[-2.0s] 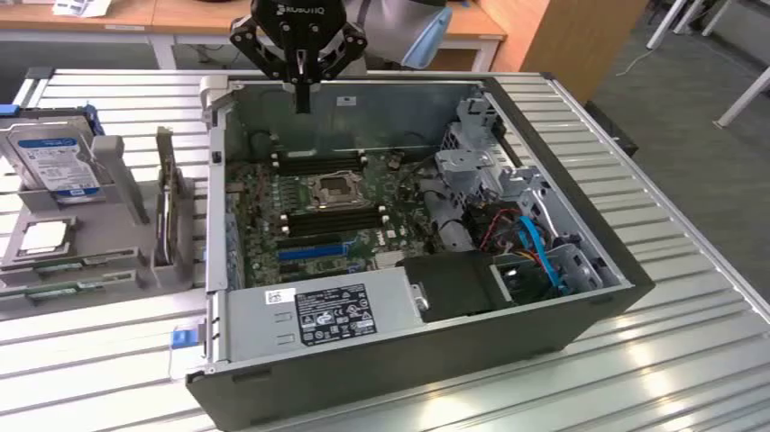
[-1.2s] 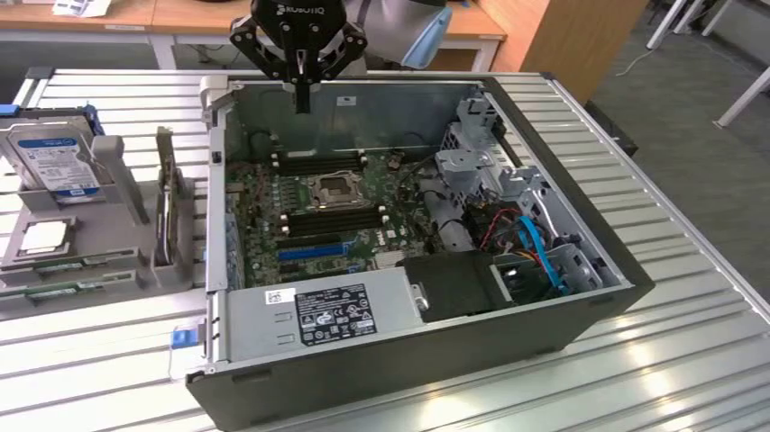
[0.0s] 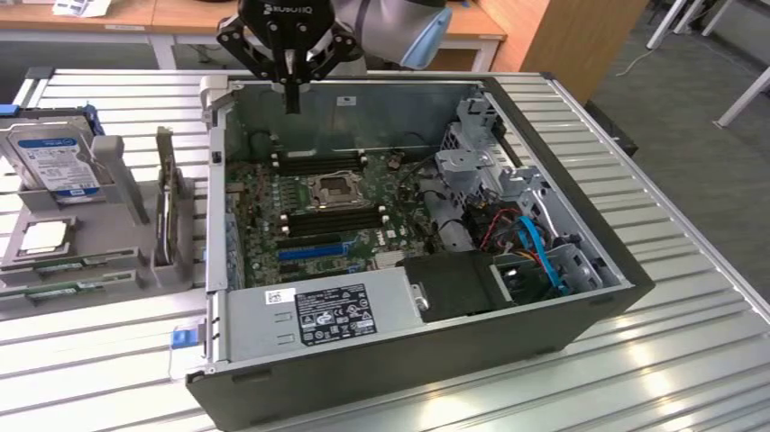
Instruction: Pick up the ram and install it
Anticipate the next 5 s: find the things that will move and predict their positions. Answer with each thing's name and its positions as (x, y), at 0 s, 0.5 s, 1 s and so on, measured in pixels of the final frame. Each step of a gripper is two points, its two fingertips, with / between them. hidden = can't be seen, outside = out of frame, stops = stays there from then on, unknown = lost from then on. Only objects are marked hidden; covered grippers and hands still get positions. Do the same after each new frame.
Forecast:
black Robotiq gripper: (289, 113)/(296, 113) (282, 113)/(289, 113) (275, 113)/(282, 113) (267, 114)/(275, 114) (259, 114)/(266, 114) (251, 114)/(259, 114) (243, 114)/(250, 114) (235, 114)/(242, 114) (227, 115)/(234, 115) (218, 115)/(225, 115) (209, 116)/(216, 116)

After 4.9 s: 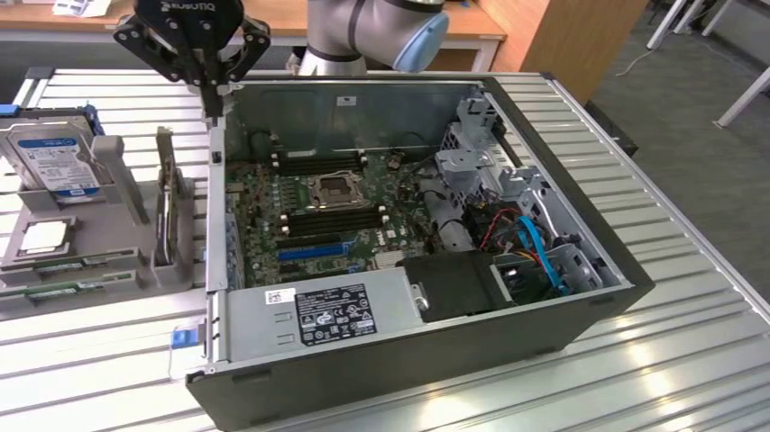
black Robotiq gripper: (211, 116)/(218, 116) (201, 116)/(208, 116) (192, 117)/(201, 117) (184, 118)/(192, 118) (174, 118)/(183, 118) (164, 119)/(173, 119) (155, 119)/(163, 119) (145, 119)/(154, 119) (134, 120)/(143, 120) (123, 121)/(132, 121) (112, 121)/(121, 121)

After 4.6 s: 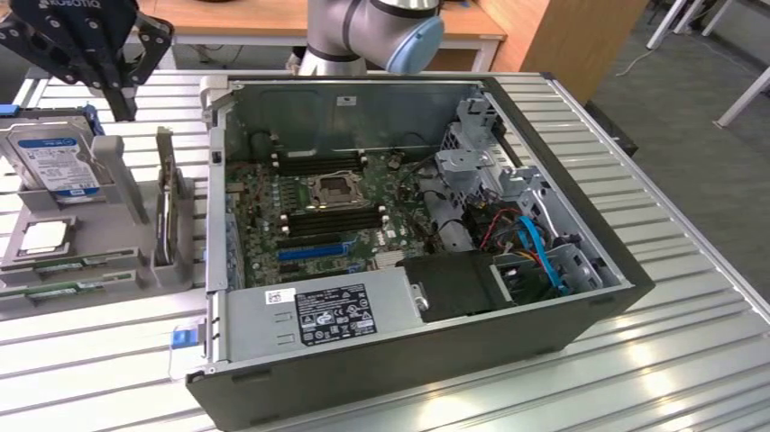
black Robotiq gripper: (120, 121)/(130, 121) (109, 122)/(119, 122) (98, 122)/(108, 122) (87, 122)/(97, 122) (77, 123)/(87, 122) (65, 124)/(75, 123) (54, 124)/(64, 124) (41, 124)/(51, 124) (29, 125)/(39, 125) (17, 125)/(26, 125) (11, 125)/(20, 125)

